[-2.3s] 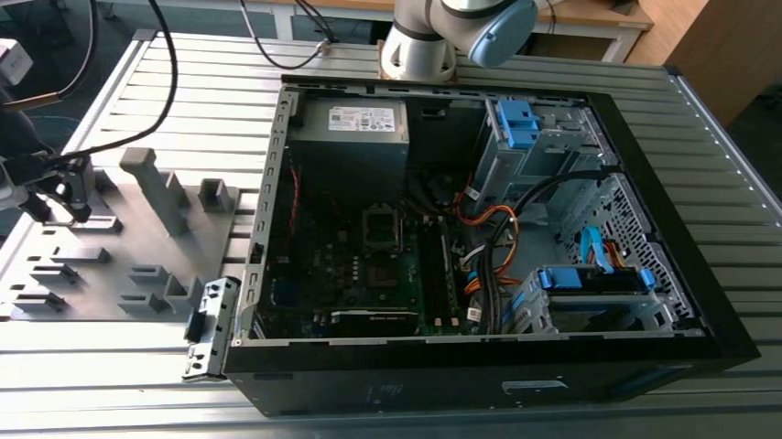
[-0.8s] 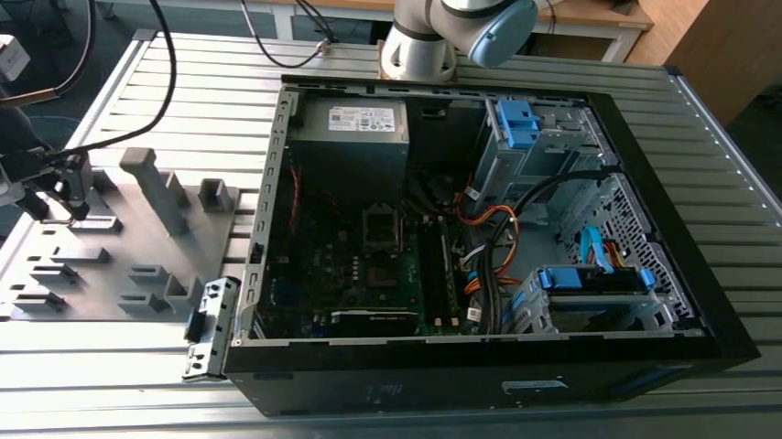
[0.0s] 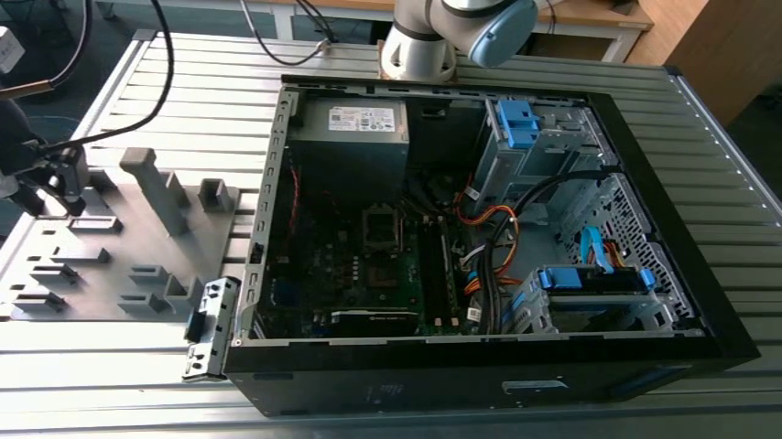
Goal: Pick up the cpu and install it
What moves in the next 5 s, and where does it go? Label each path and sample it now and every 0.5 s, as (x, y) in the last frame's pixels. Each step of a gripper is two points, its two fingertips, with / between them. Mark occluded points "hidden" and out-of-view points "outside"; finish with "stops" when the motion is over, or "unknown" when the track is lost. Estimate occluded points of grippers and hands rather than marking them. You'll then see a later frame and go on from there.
silver square CPU chip: (54, 209) (48, 202) (42, 196) (35, 190) (33, 188) (32, 187) stops
gripper: (83, 219)/(48, 220) (78, 214)/(43, 214) (72, 208)/(36, 208) (66, 201)/(29, 202) (64, 199)/(27, 200) (63, 199)/(26, 199) stops

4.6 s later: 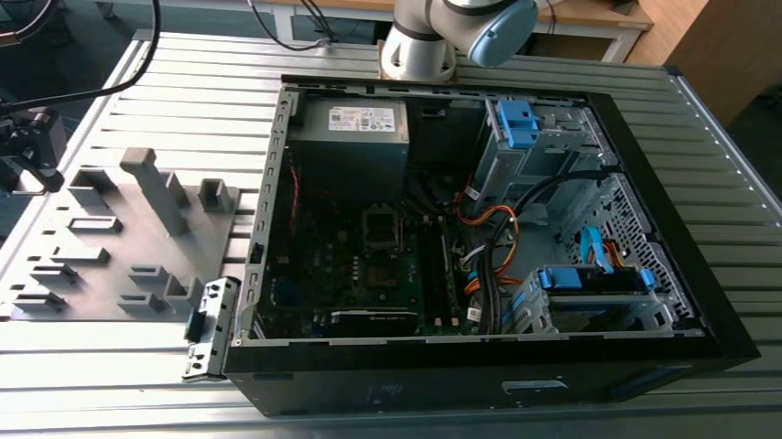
silver square CPU chip: (29, 184) (28, 183) (27, 182) (26, 182) (25, 181) (24, 179) (22, 177) (19, 175) (18, 174) (17, 173) (14, 169)
gripper: (61, 196)/(23, 196) (59, 195)/(22, 195) (59, 194)/(21, 194) (59, 194)/(21, 194) (58, 193)/(20, 194) (56, 191)/(18, 191) (54, 189)/(15, 189) (53, 188)/(15, 188) (51, 186)/(13, 186) stops

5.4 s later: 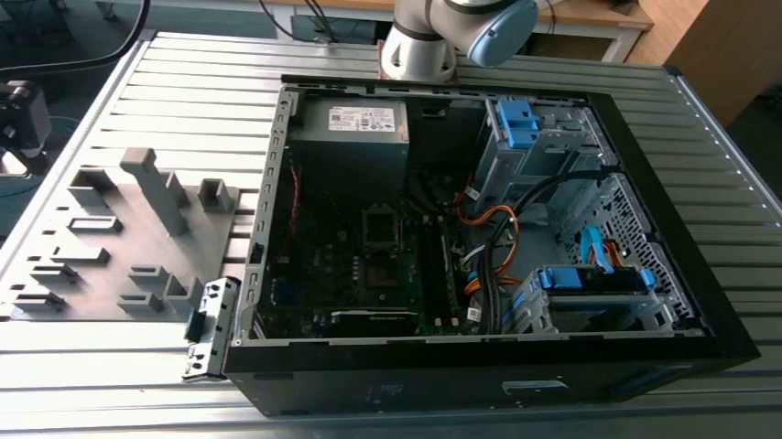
silver square CPU chip: (11, 166) (5, 160) (2, 153) (0, 148) hidden hidden hidden hidden (0, 132) stops
gripper: (45, 179)/(5, 179) (39, 174)/outside (31, 165)/outside (22, 155)/outside (13, 147)/outside (13, 146)/outside (14, 145)/outside (18, 146)/outside (23, 146)/outside (28, 146)/outside (32, 146)/outside

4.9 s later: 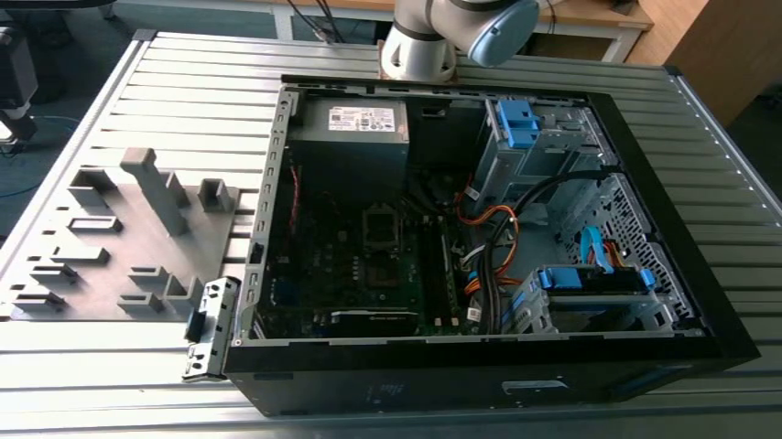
silver square CPU chip: (0, 132) (3, 132) (5, 132) (7, 131) (8, 131) (9, 131) (11, 130) (17, 130) (26, 130) (38, 130) (48, 131)
gripper: (31, 146)/outside (35, 146)/outside (40, 146)/outside (42, 146)/outside (43, 146)/outside (42, 144)/outside (43, 144)/outside (47, 145)/(4, 144) (56, 145)/(13, 144) (68, 145)/(24, 144) (79, 145)/(35, 145)

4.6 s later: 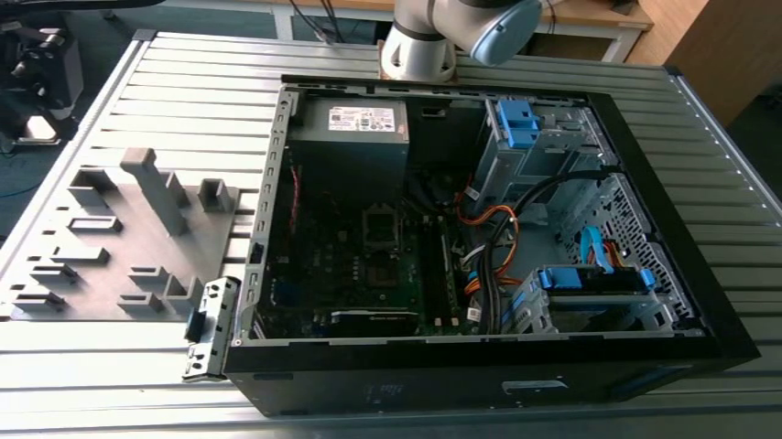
silver square CPU chip: (40, 130) (50, 131) (59, 131) (68, 131) (77, 132) (84, 132) (91, 133) (97, 133) (103, 133) (109, 133) (115, 133)
gripper: (70, 145)/(27, 145) (81, 145)/(37, 145) (90, 145)/(47, 145) (99, 146)/(56, 145) (107, 146)/(64, 145) (113, 146)/(70, 146) (120, 146)/(78, 146) (127, 146)/(84, 146) (132, 146)/(90, 146) (139, 146)/(97, 146) (146, 146)/(104, 146)

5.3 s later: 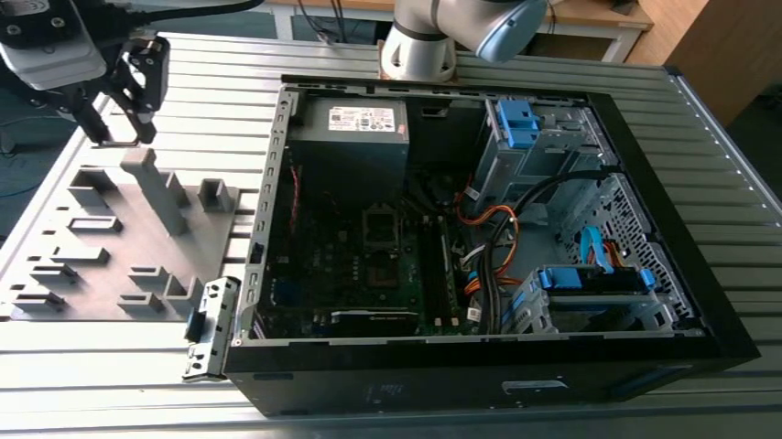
silver square CPU chip: (119, 133) (126, 133) (139, 133) (154, 134) (172, 135) (191, 136) (209, 136) (228, 137) (248, 138) (268, 139) (288, 140)
gripper: (150, 146)/(109, 146) (157, 147)/(116, 146) (168, 147)/(127, 146) (183, 147)/(142, 147) (198, 147)/(157, 147) (215, 148)/(174, 147) (232, 148)/(192, 148) (251, 149)/(211, 148) (270, 149)/(231, 149) (291, 150)/(252, 150) (312, 151)/(274, 150)

